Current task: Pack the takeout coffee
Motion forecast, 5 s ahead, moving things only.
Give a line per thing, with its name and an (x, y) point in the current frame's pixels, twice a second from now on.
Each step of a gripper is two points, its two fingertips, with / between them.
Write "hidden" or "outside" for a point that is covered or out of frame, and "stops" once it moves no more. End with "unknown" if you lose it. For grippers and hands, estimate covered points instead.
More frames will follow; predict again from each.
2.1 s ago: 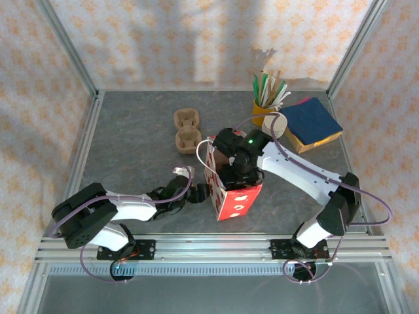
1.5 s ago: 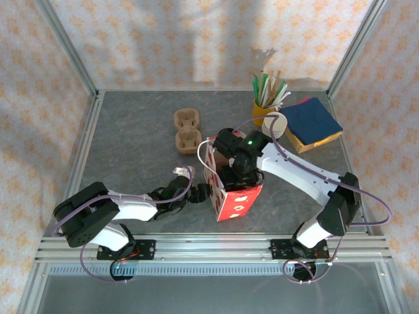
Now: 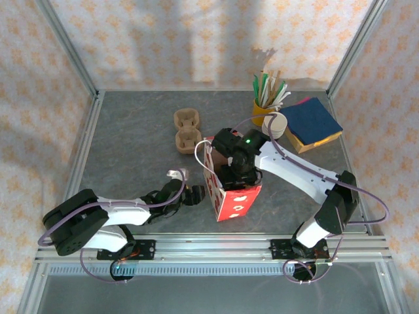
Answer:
robot's left gripper: (187, 188)/(202, 188) (188, 187)/(203, 187) (188, 187)/(204, 187) (188, 187)/(204, 187) (189, 186)/(204, 186) (189, 186)/(204, 186) (189, 186)/(204, 186) (189, 185)/(204, 185) (189, 185)/(205, 185) (184, 182)/(200, 181) (178, 164)/(194, 165)
robot's right gripper: (226, 187)/(241, 185) (225, 185)/(239, 183) (225, 183)/(239, 181) (227, 187)/(242, 185) (228, 189)/(243, 187) (228, 189)/(242, 187) (228, 190)/(242, 188) (229, 192)/(243, 190) (231, 194)/(245, 192) stops

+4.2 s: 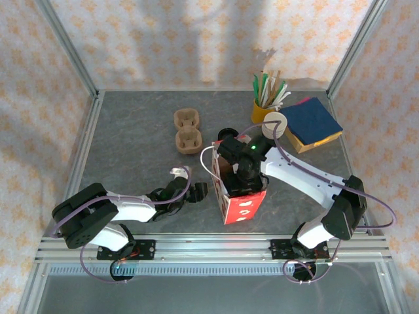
red and white paper bag: (238, 181) (238, 181) (238, 180) (239, 179) (239, 179) (239, 178) (238, 176) (237, 174) (237, 172) (236, 170) (236, 167)
robot's left gripper: (189, 185)/(205, 185) (173, 176)/(190, 173) (191, 164)/(203, 171) (211, 150)/(218, 162) (218, 156)/(220, 165) (214, 150)/(217, 163) (191, 138)/(199, 151) (199, 154)/(207, 167) (216, 194)/(220, 211) (222, 193)/(227, 208) (224, 187)/(231, 201)
robot's right gripper: (231, 195)/(246, 193) (232, 194)/(246, 192) (232, 193)/(246, 190) (232, 193)/(246, 190) (232, 193)/(246, 190) (231, 192)/(246, 189) (230, 189)/(245, 187) (226, 180)/(241, 178) (228, 178)/(242, 177) stops

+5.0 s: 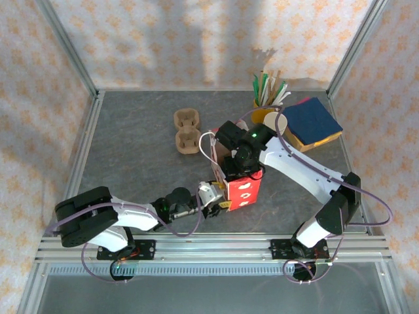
robot's right gripper: (229, 177)/(244, 175) (232, 178)/(246, 176) (232, 177)/(247, 176) (235, 182)/(250, 180) (235, 182)/(250, 181) (236, 183)/(250, 181) (236, 184)/(251, 182) (238, 182)/(252, 181) stops

